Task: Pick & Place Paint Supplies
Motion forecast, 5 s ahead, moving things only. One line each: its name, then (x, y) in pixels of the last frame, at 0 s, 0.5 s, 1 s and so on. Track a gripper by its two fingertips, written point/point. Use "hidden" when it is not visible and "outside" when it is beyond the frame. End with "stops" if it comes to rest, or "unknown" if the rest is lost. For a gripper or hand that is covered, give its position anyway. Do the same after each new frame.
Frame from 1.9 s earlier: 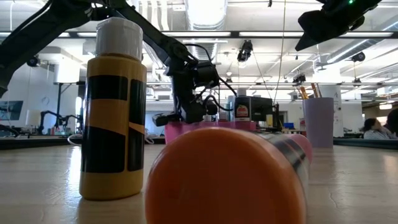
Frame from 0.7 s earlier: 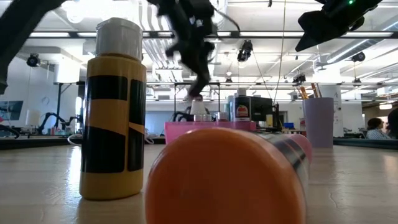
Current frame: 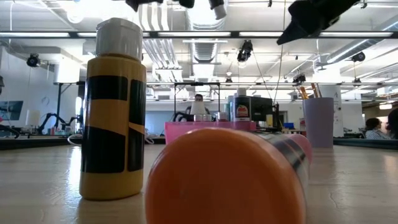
dark paint bottle with white cap: (217, 4) (197, 2) hidden hidden hidden (229, 15) (225, 12) (225, 5) stops
robot's left gripper: outside outside outside outside outside (228, 5)/(228, 17) (228, 3)/(226, 17) outside/(225, 10) outside/(226, 9) outside/(226, 10) outside/(227, 12)
robot's right gripper: (279, 44)/(287, 41) outside outside (234, 6)/(238, 13) (267, 48)/(273, 55) outside outside/(262, 0) outside/(247, 9) outside/(231, 6) outside/(223, 7) outside/(222, 4)

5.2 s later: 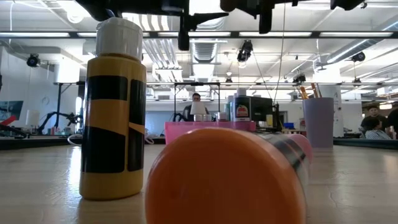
dark paint bottle with white cap: (228, 3) (254, 16) (262, 10) (258, 7) (255, 2) (254, 0) (255, 0) (255, 2) (255, 4) (256, 9) (226, 26)
robot's left gripper: outside/(228, 13) (220, 4)/(223, 5) (211, 32)/(208, 17) (223, 1)/outside outside outside outside outside outside outside (230, 10)/(230, 6)
robot's right gripper: outside (244, 7)/(245, 14) outside/(251, 5) (250, 0)/(248, 8) outside outside outside outside outside outside/(246, 3) (256, 11)/(253, 25)

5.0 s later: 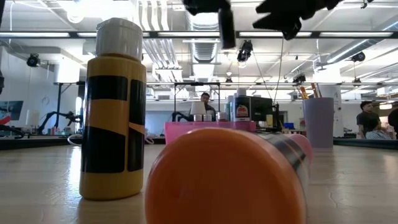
dark paint bottle with white cap: (226, 26) (224, 54) (222, 83) (220, 111) (221, 126) stops
robot's left gripper: (230, 10)/(230, 6) (215, 59)/(217, 59) (212, 74)/(215, 75) (220, 94)/(223, 95) (227, 112)/(229, 114) (226, 115)/(229, 117) (229, 109)/(234, 114) (232, 103)/(237, 107) (220, 62)/(223, 64) (175, 16)/(175, 12) outside
robot's right gripper: (256, 11)/(253, 25) (260, 53)/(267, 59) (263, 54)/(272, 57) (264, 54)/(273, 57) (264, 55)/(273, 57) (264, 55)/(273, 57) (264, 55)/(273, 57) (264, 55)/(273, 57) (265, 56)/(273, 58) (255, 39)/(259, 45) (251, 30)/(253, 35)

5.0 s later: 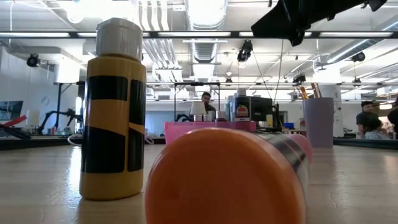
red paint bottle with black tape: hidden hidden hidden hidden hidden hidden hidden hidden (1, 103) (95, 39) (157, 56)
robot's left gripper: outside outside outside outside outside outside outside outside outside (101, 18)/(89, 13) (172, 34)/(174, 34)
robot's right gripper: (251, 30)/(253, 35) (253, 34)/(254, 37) (253, 36)/(255, 40) (258, 50)/(260, 55) (257, 47)/(259, 53) (257, 48)/(258, 52) (257, 48)/(258, 52) (257, 47)/(258, 53) (257, 47)/(259, 53) (258, 50)/(259, 53) (263, 64)/(263, 64)

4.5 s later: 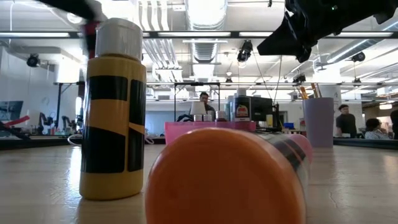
red paint bottle with black tape: (95, 39) (157, 56) (196, 76) (201, 100) (206, 118) (205, 121) (207, 126) stops
robot's left gripper: (101, 18)/(89, 13) (172, 34)/(174, 34) (193, 59)/(196, 58) (198, 87)/(202, 86) (204, 107)/(208, 107) (204, 110)/(208, 110) (205, 118)/(209, 118) (204, 119)/(210, 119) (200, 101)/(206, 101) (204, 60)/(207, 55) (176, 10)/outside
robot's right gripper: (258, 50)/(259, 53) (263, 64)/(263, 64) (262, 61)/(263, 63) (260, 56)/(264, 58) (261, 62)/(266, 63) (263, 65)/(267, 66) (263, 64)/(265, 64) (262, 64)/(266, 64) (259, 64)/(265, 64) (248, 51)/(251, 55) (246, 43)/(248, 47)

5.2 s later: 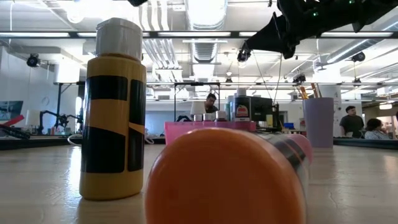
robot's left gripper: outside outside (141, 17)/outside outside (138, 10)/outside (122, 53)/(61, 26) (137, 54)/(80, 31) (147, 53)/(96, 29) (145, 72)/(88, 48) (141, 70)/(91, 49) (139, 65)/(103, 49)
robot's right gripper: (246, 43)/(248, 47) (247, 39)/(248, 42) (248, 38)/(249, 42) (249, 39)/(250, 45) (254, 39)/(254, 48) (254, 37)/(254, 46) stops

